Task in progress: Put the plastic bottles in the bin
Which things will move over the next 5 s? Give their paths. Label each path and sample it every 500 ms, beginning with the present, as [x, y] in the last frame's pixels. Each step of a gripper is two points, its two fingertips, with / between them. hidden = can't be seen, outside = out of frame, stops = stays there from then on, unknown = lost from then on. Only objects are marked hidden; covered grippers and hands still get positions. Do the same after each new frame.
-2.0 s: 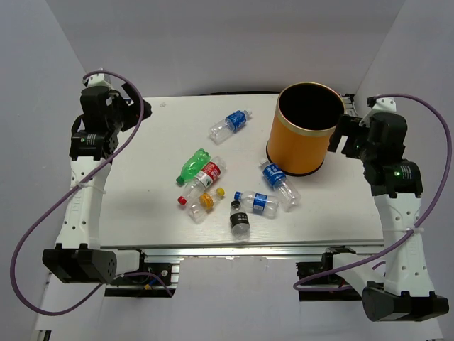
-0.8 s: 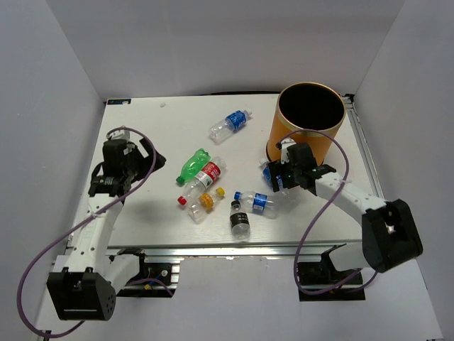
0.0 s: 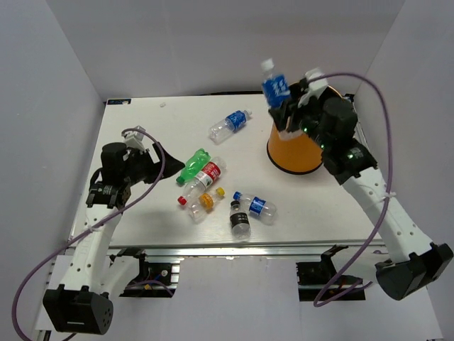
clear bottle with blue label and white cap: [279, 101] [315, 102] [316, 122] hidden hidden hidden hidden hidden hidden hidden hidden
small bottle with blue label and blue cap: [256, 207] [256, 207] [256, 207] [256, 207] [260, 165] [304, 85] hidden hidden hidden hidden hidden
small bottle with black label and black cap: [239, 221] [239, 221] [239, 221] [239, 221] [239, 221] [239, 221] [239, 221] [237, 220] [229, 214] [221, 200] hidden
robot's left gripper: [166, 169]/[183, 164] [174, 178]/[190, 172] [177, 179]/[191, 175] [175, 177]/[190, 174] [176, 178]/[190, 175] [162, 177]/[181, 170] [158, 155]/[178, 147] [166, 162]/[185, 155] [168, 162]/[187, 155] [169, 162]/[188, 156] [185, 193]/[206, 191]
robot's right gripper: [270, 109]/[284, 103] [303, 99]/[326, 98] [260, 134]/[280, 120] [255, 216]/[270, 201] [253, 194]/[264, 185] [308, 83]/[326, 82] [289, 99]/[314, 96] [227, 221]/[246, 210] [230, 229]/[244, 221] [231, 187]/[246, 179] [301, 89]/[327, 90]

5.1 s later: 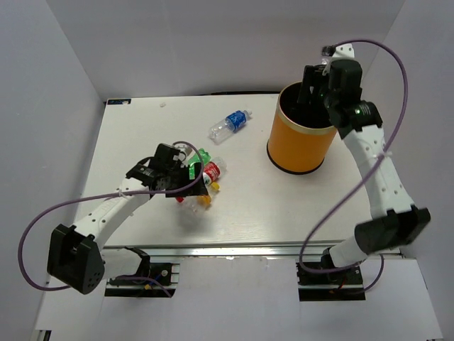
small bottle with orange label and yellow cap: [201, 202] [202, 202] [206, 200] [214, 193] [239, 173] [256, 160] [280, 105] [315, 99] [297, 121] stops
clear bottle with red label and red cap: [203, 179] [203, 179] [203, 179] [203, 179] [203, 179] [203, 179] [203, 179] [203, 179] [204, 180] [209, 178] [215, 170]
robot's left gripper: [186, 194]/[207, 193] [185, 205]/[207, 208] [188, 206]/[209, 211] [199, 203]/[215, 208] [228, 179]/[240, 186] [236, 185]/[245, 191] [213, 169]/[234, 175] [193, 172]/[215, 172] [190, 182]/[210, 183] [193, 190]/[207, 190] [206, 180]/[215, 181]
robot's right gripper: [301, 90]/[327, 91] [295, 111]/[319, 110] [290, 142]/[311, 138] [290, 159]/[309, 154] [261, 184]/[271, 174] [241, 174]/[245, 168] [275, 97]/[289, 94] [316, 96]/[338, 99] [314, 93]/[338, 91] [302, 108]/[323, 103] [265, 157]/[277, 146]

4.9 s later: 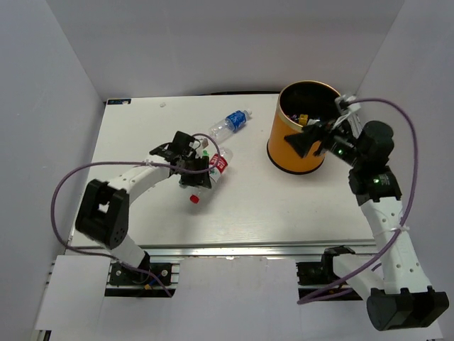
clear bottle with red label and red cap: [212, 173] [223, 162] [227, 161] [253, 133] [319, 89] [315, 97] [301, 100] stops
green plastic bottle: [195, 166] [195, 166] [195, 166] [195, 166] [195, 166] [197, 167] [201, 161] [215, 159] [229, 160] [235, 162] [278, 123]
robot's left gripper: [201, 186]/[211, 186] [215, 175]/[221, 178] [220, 177]/[225, 181] [203, 168]/[219, 172] [181, 170]/[201, 166] [186, 164]/[205, 164] [191, 163]/[203, 164] [216, 148]/[224, 153] [225, 157]/[232, 163] [228, 158]/[234, 164] [219, 137]/[234, 145]
robot's right gripper: [284, 136]/[301, 127] [226, 177]/[235, 165] [216, 154]/[222, 147] [243, 122]/[255, 116] [327, 57]/[346, 58] [318, 75]/[345, 76] [284, 114]/[304, 108] [236, 153]/[248, 144] [220, 145]/[231, 138] [221, 144]/[231, 139] [261, 109]/[275, 106]

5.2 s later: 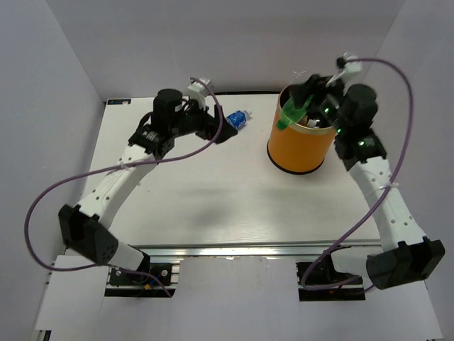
clear bottle with red label and red cap: [299, 100] [299, 102] [297, 112] hidden hidden hidden hidden hidden hidden hidden hidden
green plastic bottle: [297, 107] [325, 115] [310, 123] [304, 123] stops
clear bottle with blue label and white cap: [230, 126] [230, 126] [230, 126] [230, 126] [226, 134] [227, 158] [243, 155] [303, 99] hidden hidden hidden
robot's left gripper: [219, 122]/[236, 130] [223, 114]/[241, 120] [214, 117]/[230, 123] [221, 130]/[231, 134] [218, 137]/[226, 142] [221, 168]/[226, 176] [222, 170]/[229, 181] [195, 152]/[213, 157] [186, 152]/[206, 154] [186, 156]/[207, 157] [175, 170]/[197, 166]
robot's right gripper: [289, 86]/[306, 84] [315, 75]/[342, 73] [322, 83]/[351, 79] [317, 88]/[345, 82] [263, 136]/[278, 122] [227, 162]/[235, 146] [220, 157]/[228, 146] [279, 91]/[301, 87] [319, 73]/[341, 71] [302, 82]/[329, 74] [295, 138]/[319, 133]

